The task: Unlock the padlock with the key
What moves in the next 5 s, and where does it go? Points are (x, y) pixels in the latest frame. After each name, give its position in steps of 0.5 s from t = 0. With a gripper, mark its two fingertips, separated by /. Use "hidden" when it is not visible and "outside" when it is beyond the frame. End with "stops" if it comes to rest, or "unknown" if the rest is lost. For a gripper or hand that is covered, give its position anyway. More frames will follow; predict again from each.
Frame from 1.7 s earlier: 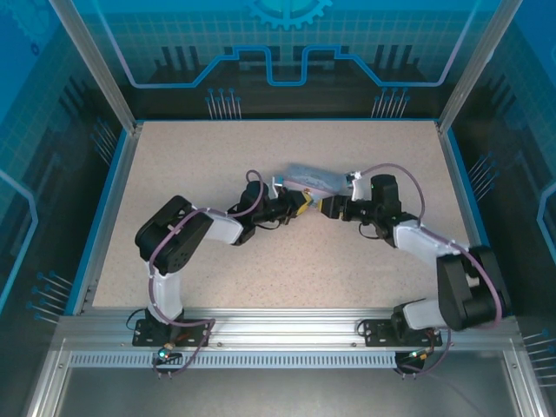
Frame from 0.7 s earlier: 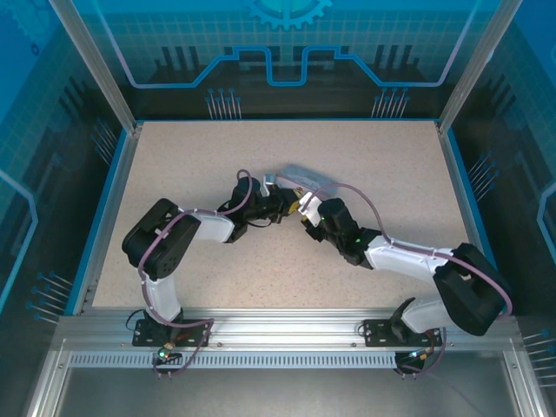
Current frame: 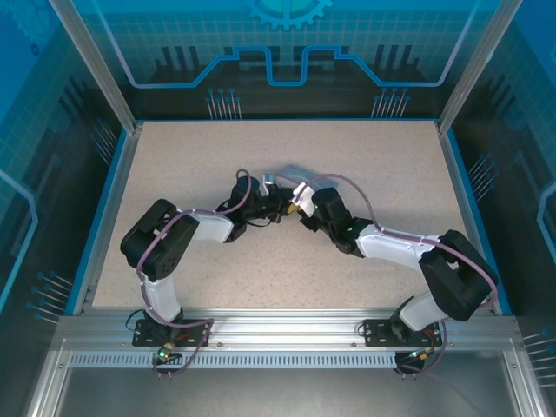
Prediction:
light blue tin box: (305, 186) (303, 186) (300, 187) (297, 189) (294, 191) (293, 190) (292, 191) (289, 188) (283, 182) stops
robot's left gripper: (300, 200)/(301, 198) (299, 199)/(299, 198) (299, 201)/(299, 200) (298, 204)/(298, 203) (284, 212)/(285, 211) (268, 219)/(274, 209) (255, 215)/(263, 203) (236, 191)/(247, 178) (236, 175)/(249, 164) (245, 181)/(257, 169) (248, 182)/(259, 170)
robot's right gripper: (304, 205)/(310, 199) (304, 202)/(305, 201) (304, 205)/(305, 205) (302, 210)/(306, 206) (313, 208)/(327, 202) (313, 192)/(335, 187) (306, 193)/(332, 191) (293, 180)/(318, 180) (312, 168)/(336, 167) (288, 222)/(303, 221) (285, 213)/(295, 211)

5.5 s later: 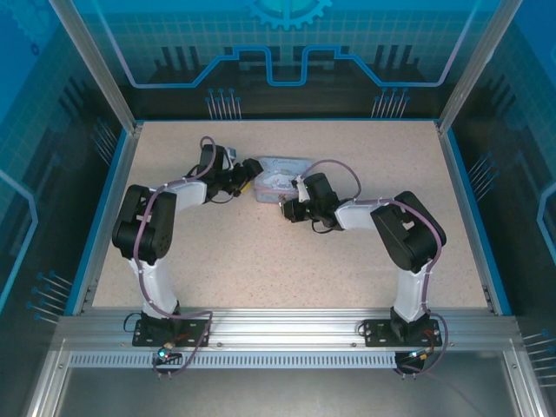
light blue tin box: (283, 180) (288, 180) (297, 181) (304, 182) (308, 182) (308, 181) (304, 179) (303, 178) (303, 178) (301, 177) (295, 175)
small blue padlock: (284, 207) (293, 203) (310, 201) (319, 200) (323, 199) (324, 197) (323, 191) (328, 187) (335, 182) (338, 189) (333, 213)
small metal keys on ring: (283, 213) (286, 209) hidden hidden (319, 208) (320, 207) (319, 202) (324, 196) (331, 190) (334, 197) (331, 221)
robot's left gripper: (250, 184)/(262, 171) (255, 193)/(267, 180) (268, 199)/(280, 188) (286, 173)/(299, 163) (303, 189)/(318, 181) (305, 189)/(318, 181) (306, 189)/(319, 181) (307, 189)/(320, 182) (307, 190)/(320, 182) (294, 185)/(307, 176) (269, 174)/(282, 163)
robot's right gripper: (285, 209)/(288, 209) (294, 208)/(294, 208) (312, 206)/(312, 206) (320, 206)/(320, 206) (322, 205)/(322, 205) (324, 203)/(324, 203) (324, 195)/(324, 195) (325, 191)/(325, 191) (336, 177)/(336, 177) (344, 183)/(344, 183) (329, 242)/(329, 242)

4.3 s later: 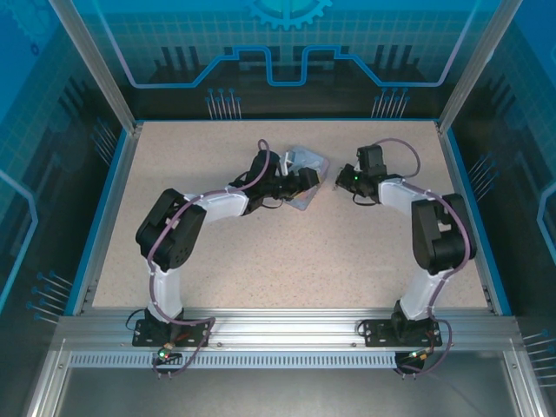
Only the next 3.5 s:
light blue tin box: (303, 178) (297, 176) (291, 174) (287, 173) stops
small blue padlock: (340, 180) (335, 203) (330, 227) (326, 246) stops
small metal keys on ring: (335, 187) (332, 211) (328, 236) (326, 255) stops
robot's left gripper: (305, 189)/(319, 181) (277, 176)/(289, 166) (256, 166)/(269, 154) (222, 172)/(238, 161) (178, 196)/(204, 186) (169, 213)/(198, 206) (182, 201)/(211, 201) (182, 192)/(210, 192)
robot's right gripper: (341, 179)/(341, 179) (334, 212)/(334, 212) (327, 249)/(327, 249) (331, 233)/(345, 236) (367, 192)/(398, 197) (368, 199)/(398, 200) (360, 197)/(389, 193) (359, 196)/(388, 192)

